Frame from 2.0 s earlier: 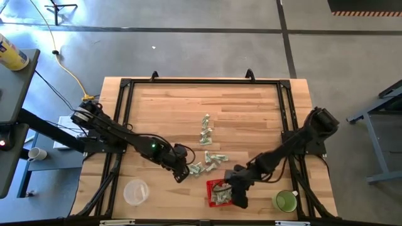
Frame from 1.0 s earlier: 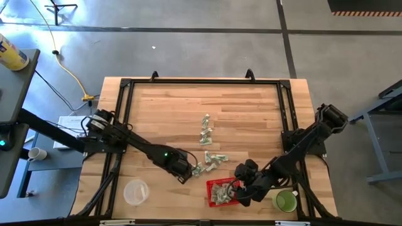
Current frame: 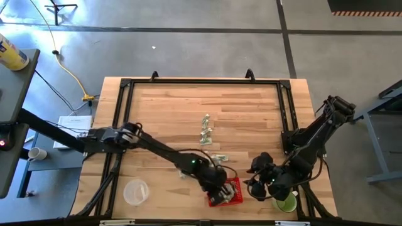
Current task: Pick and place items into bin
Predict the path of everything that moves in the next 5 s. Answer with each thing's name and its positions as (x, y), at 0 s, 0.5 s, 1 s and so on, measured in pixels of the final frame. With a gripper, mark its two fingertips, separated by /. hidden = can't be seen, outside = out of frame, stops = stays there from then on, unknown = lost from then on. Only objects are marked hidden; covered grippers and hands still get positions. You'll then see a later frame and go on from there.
pale green wrapped candy: (222, 158) (222, 158) hidden hidden hidden hidden (227, 187) stops
robot's left gripper: (218, 195)/(219, 198) (194, 179)/(199, 189) (180, 171)/(185, 180) (169, 161)/(173, 168) (171, 167)/(175, 175) (171, 168)/(176, 174) (179, 170)/(186, 173) (180, 163)/(181, 163) (212, 169)/(212, 169) (220, 195)/(220, 196) (197, 181)/(200, 191)
robot's right gripper: (244, 181)/(247, 172) (237, 174)/(239, 163) (225, 162)/(225, 152) (221, 162)/(221, 153) (227, 157)/(227, 156) (229, 182)/(229, 182) (234, 195)/(238, 185) (242, 201)/(246, 189) (246, 195)/(249, 185) (249, 193)/(251, 182) (249, 189)/(251, 179)

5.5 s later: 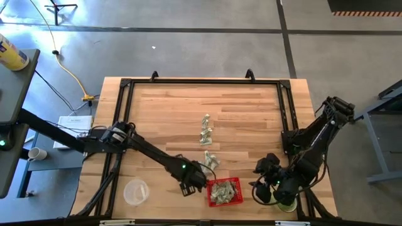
pale green wrapped candy: hidden (188, 173) hidden hidden hidden (204, 170) (205, 169) (210, 175) (222, 191) stops
robot's left gripper: (183, 171)/(187, 181) (186, 165)/(190, 173) (196, 177)/(196, 177) (225, 189)/(226, 190) (214, 177)/(216, 184) (191, 157)/(194, 166) (194, 159)/(196, 166) (203, 168)/(203, 169) (225, 186)/(225, 191) (197, 164)/(200, 177) (180, 172)/(183, 182)
robot's right gripper: (250, 183)/(253, 173) (250, 182)/(254, 172) (251, 182)/(255, 171) (252, 182)/(256, 172) (253, 183)/(256, 173) (250, 179)/(254, 169) (249, 178)/(254, 168) (249, 177)/(254, 168) (251, 178)/(255, 168) (250, 175)/(255, 165) (225, 161)/(228, 151)

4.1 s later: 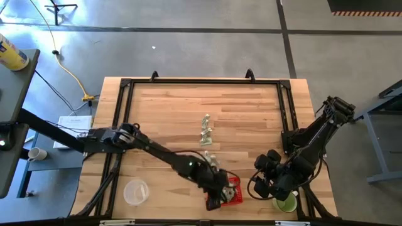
pale green wrapped candy: (215, 161) (215, 161) (215, 161) (215, 160) (216, 160) (221, 171) (229, 187) stops
pale green wrapped candy: hidden hidden (203, 173) (203, 173) (203, 173) (204, 172) (205, 171) hidden (210, 168) (221, 180) (227, 195)
robot's left gripper: (222, 189)/(223, 197) (192, 165)/(194, 177) (177, 168)/(180, 177) (172, 153)/(175, 161) (176, 151)/(179, 159) (191, 169)/(195, 175) (199, 172)/(204, 179) (199, 174)/(205, 181) (195, 168)/(196, 169) (217, 174)/(217, 174) (222, 194)/(223, 197)
robot's right gripper: (251, 179)/(255, 169) (245, 170)/(250, 160) (222, 161)/(224, 151) (214, 163)/(217, 154) (219, 161)/(219, 161) (230, 184)/(230, 184) (232, 191)/(234, 183) (234, 188)/(238, 177) (236, 186)/(240, 174) (248, 181)/(252, 171) (248, 180)/(252, 170)

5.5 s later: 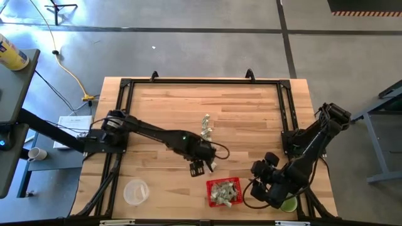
pale green wrapped candy: (206, 119) (206, 119) (206, 119) (206, 119) (206, 119) (206, 119) (206, 119) (206, 119) (206, 119) (216, 124) (220, 127)
pale green wrapped candy: (205, 124) (205, 124) (205, 124) (205, 124) (205, 124) (205, 124) (205, 124) (205, 124) (205, 124) (210, 126) (213, 128)
robot's left gripper: (197, 153)/(200, 164) (201, 149)/(201, 159) (200, 151)/(200, 158) (200, 166)/(200, 167) (226, 193)/(226, 193) (212, 181)/(215, 194) (180, 144)/(185, 157) (164, 126)/(168, 134) (166, 117)/(170, 124) stops
robot's right gripper: (249, 178)/(253, 168) (248, 173)/(252, 164) (246, 170)/(252, 161) (251, 177)/(256, 168) (251, 182)/(256, 172) (245, 178)/(249, 168) (218, 139)/(222, 131) (206, 117)/(213, 114) (197, 110)/(202, 109) (212, 125)/(215, 123) (220, 126)/(221, 121)

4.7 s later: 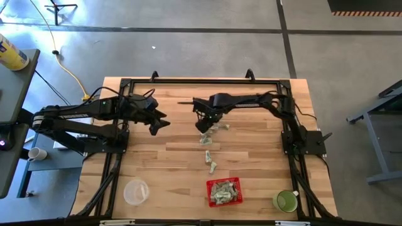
pale green wrapped candy: (223, 127) (219, 127) (217, 127) hidden hidden hidden (231, 189) stops
robot's left gripper: (166, 116)/(170, 123) (166, 115)/(170, 123) (166, 116)/(170, 124) (175, 122)/(179, 130) (194, 129)/(199, 135) (201, 125)/(206, 131) (202, 126)/(206, 132) (205, 127)/(209, 134) (206, 129)/(208, 132) (208, 145)/(208, 145) (216, 190)/(216, 190)
robot's right gripper: (210, 124)/(213, 122) (227, 129)/(227, 122) (226, 130)/(226, 123) (224, 126)/(224, 126) (234, 148)/(234, 148) (229, 178)/(229, 176) (234, 182)/(236, 171) (249, 185)/(253, 173) (254, 186)/(257, 174) (258, 189)/(262, 177) (263, 185)/(266, 173)

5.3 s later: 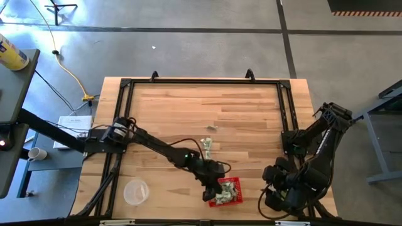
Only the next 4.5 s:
pale green wrapped candy: (212, 128) (212, 128) (212, 128) (212, 128) hidden hidden hidden (220, 142) (229, 163) (231, 184)
robot's left gripper: (221, 194)/(221, 195) (211, 176)/(213, 185) (192, 142)/(195, 152) (176, 127)/(179, 137) (157, 117)/(160, 125) (158, 117)/(160, 126) (158, 117)/(160, 126) (160, 117)/(163, 126) (194, 134)/(197, 142) (200, 134)/(204, 141)
robot's right gripper: (262, 189)/(266, 177) (259, 184)/(263, 172) (239, 157)/(243, 146) (219, 135)/(221, 125) (214, 135)/(214, 125) (211, 130)/(213, 122) (216, 129)/(216, 127) (218, 138)/(218, 137) (233, 175)/(233, 174) (235, 193)/(235, 187)

